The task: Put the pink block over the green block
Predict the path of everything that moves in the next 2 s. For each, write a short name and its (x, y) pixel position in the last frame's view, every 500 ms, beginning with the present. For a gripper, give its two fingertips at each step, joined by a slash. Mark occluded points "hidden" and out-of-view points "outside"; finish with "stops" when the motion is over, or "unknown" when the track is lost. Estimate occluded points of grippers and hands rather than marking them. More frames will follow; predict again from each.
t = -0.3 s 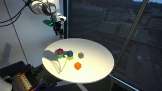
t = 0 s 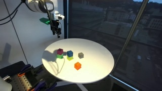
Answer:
gripper: (59, 38)/(54, 35) (56, 37)/(51, 34) (55, 36)/(50, 33) (55, 34)/(49, 32) (53, 35)/(48, 32)

